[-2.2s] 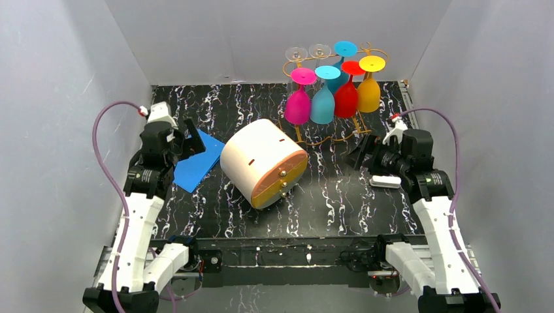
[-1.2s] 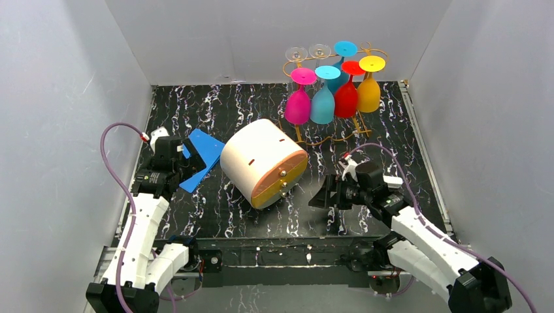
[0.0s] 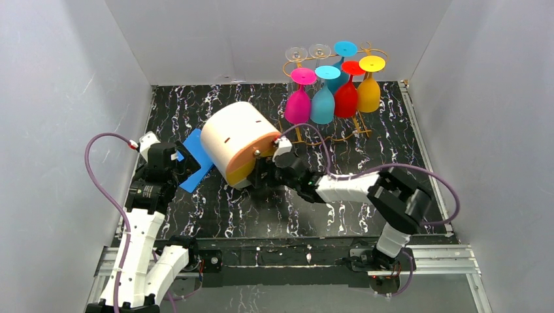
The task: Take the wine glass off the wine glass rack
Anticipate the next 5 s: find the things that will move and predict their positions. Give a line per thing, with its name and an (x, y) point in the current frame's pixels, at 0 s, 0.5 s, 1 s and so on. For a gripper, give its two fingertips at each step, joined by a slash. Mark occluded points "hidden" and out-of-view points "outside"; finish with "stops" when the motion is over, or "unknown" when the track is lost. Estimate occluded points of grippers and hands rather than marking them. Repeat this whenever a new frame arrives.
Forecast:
cream round drawer box: (241, 144) (225, 128) (226, 128) (226, 127) (220, 118) (214, 100) (215, 94) stops
flat blue sheet: (196, 160) (182, 155) stops
robot's left gripper: (167, 179)/(191, 162) (174, 174)/(200, 160) (222, 166)/(244, 167) (243, 159)/(267, 164) (226, 141)/(251, 147) (216, 125)/(240, 127) (217, 129)/(241, 129) (209, 134)/(235, 131) (208, 149)/(232, 145) (204, 153)/(230, 150) (203, 154)/(229, 152)
robot's right gripper: (249, 175)/(268, 172) (231, 165)/(252, 161) (271, 185)/(291, 183) (311, 164)/(333, 169) (327, 160)/(350, 167) (336, 145)/(358, 154) (357, 113)/(375, 128) (380, 76)/(396, 92) (380, 61)/(387, 71) (384, 51)/(391, 60) (382, 57)/(387, 64)

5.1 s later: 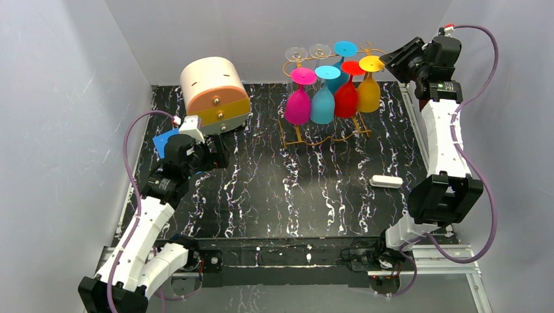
yellow wine glass: (369, 88) (369, 88) (373, 88) (379, 89) (384, 89) (383, 97) (366, 121) (332, 155) (297, 188) (286, 193) (283, 190)
robot's left gripper: (203, 154)/(229, 152) (199, 152)/(226, 149) (197, 153)/(223, 149) (195, 152)/(222, 147) (193, 151)/(221, 147) (191, 151)/(219, 146) (195, 151)/(222, 147) (229, 155)/(248, 154) (256, 175)/(266, 176) (275, 184)/(279, 186) (280, 189)/(280, 189)
robot's right gripper: (382, 57)/(388, 64) (381, 59)/(383, 63) (386, 63)/(386, 63) (392, 64)/(392, 64) (400, 63)/(400, 63) (403, 65)/(403, 65) (391, 88)/(391, 88) (343, 134)/(343, 134) (295, 178)/(295, 178) (289, 180)/(289, 180) (287, 179)/(287, 179)

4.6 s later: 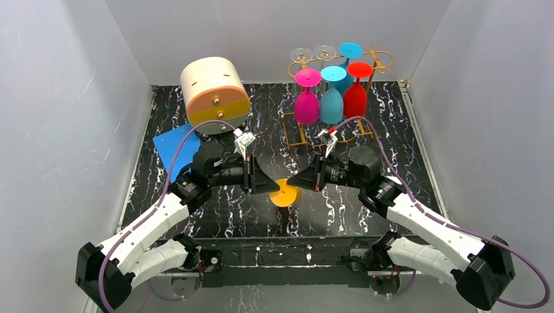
yellow wine glass: (285, 193) (282, 189) (282, 183) (283, 178) (284, 176) (281, 183) (274, 191) (270, 189) (269, 188) (266, 184) (253, 171)
robot's left gripper: (278, 186)/(280, 187) (280, 189)/(280, 189) (281, 184)/(281, 184) (282, 181)/(282, 182) (269, 174)/(282, 182) (234, 153)/(253, 151) (246, 156)/(256, 157) (261, 165)/(267, 168) (267, 174)/(268, 175) (266, 173)/(266, 174) (247, 158)/(248, 159)
robot's right gripper: (287, 180)/(287, 180) (286, 181)/(289, 178) (286, 194)/(287, 192) (284, 191)/(284, 191) (287, 192)/(287, 192) (288, 210)/(288, 210) (289, 217)/(289, 217) (286, 210)/(286, 210) (288, 209)/(288, 209) (290, 212)/(287, 203) (296, 216)/(295, 199)

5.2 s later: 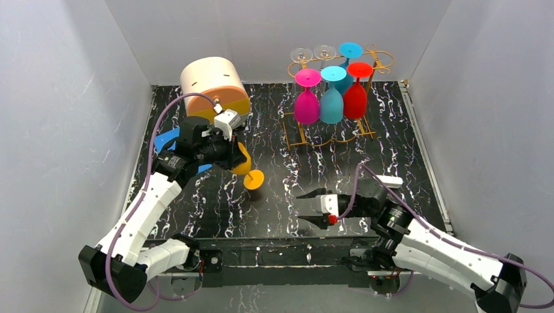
yellow wine glass: (244, 164) (236, 156) (228, 147) stops
robot's left gripper: (246, 158)/(247, 159) (233, 147)/(234, 147) (234, 144)/(235, 144) (239, 141)/(239, 142) (235, 139)/(239, 140) (229, 132)/(243, 137) (213, 129)/(240, 135) (209, 149)/(235, 150) (212, 149)/(237, 152) (214, 150)/(239, 154) (217, 151)/(241, 155)
robot's right gripper: (297, 216)/(296, 198) (309, 179)/(331, 167) (345, 152)/(368, 158) (351, 139)/(371, 149) (350, 140)/(370, 150) (351, 137)/(372, 146) (355, 126)/(376, 137) (365, 86)/(385, 101) (362, 73)/(372, 85) (369, 68)/(374, 77) (367, 69)/(370, 74)

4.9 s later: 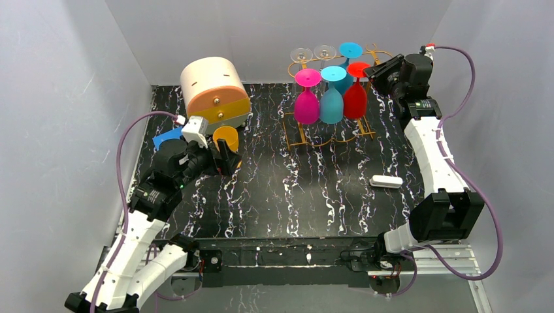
red wine glass: (356, 93) (356, 93) (358, 93) (360, 92) (362, 91) (364, 89) (365, 89) (361, 96) (347, 117) (333, 138) (309, 164)
robot's left gripper: (217, 151)/(241, 156) (224, 154)/(247, 159) (227, 154)/(250, 160) (228, 155)/(250, 161) (224, 157)/(247, 163) (220, 156)/(244, 163) (219, 154)/(244, 161) (219, 154)/(243, 160) (222, 147)/(246, 153) (242, 151)/(260, 156) (272, 164)/(284, 169)
robot's right gripper: (367, 69)/(369, 73) (366, 69)/(369, 73) (369, 65)/(371, 68) (366, 66)/(369, 69) (367, 66)/(367, 67) (368, 66)/(368, 66) (374, 65)/(374, 65) (372, 67)/(372, 67) (368, 77)/(368, 77) (326, 130)/(326, 130) (306, 158)/(306, 158)

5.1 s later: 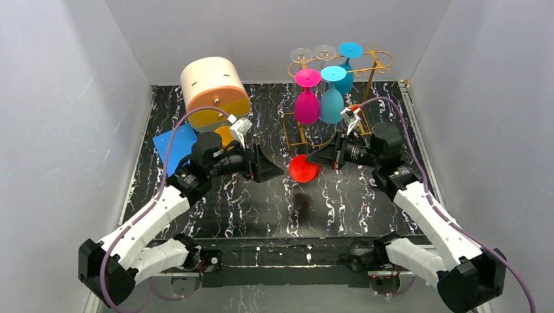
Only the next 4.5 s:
red wine glass: (304, 169) (301, 171) (297, 171) (292, 167) (289, 166) (287, 167) (285, 166) (282, 161) (284, 159) (291, 161)
robot's left gripper: (271, 165)/(283, 170) (285, 166)/(291, 169) (292, 169)/(293, 170) (292, 173)/(292, 174) (289, 172)/(289, 172) (285, 171)/(285, 171) (284, 172)/(285, 172) (284, 171)/(284, 172) (281, 164)/(281, 165) (285, 166)/(285, 167)
robot's right gripper: (306, 157)/(306, 157) (303, 159)/(303, 159) (301, 160)/(301, 160) (301, 171)/(303, 166) (299, 180)/(299, 177) (294, 178)/(294, 178) (296, 178)/(296, 177) (291, 180)/(291, 179) (293, 177)/(295, 175) (286, 173)/(287, 172)

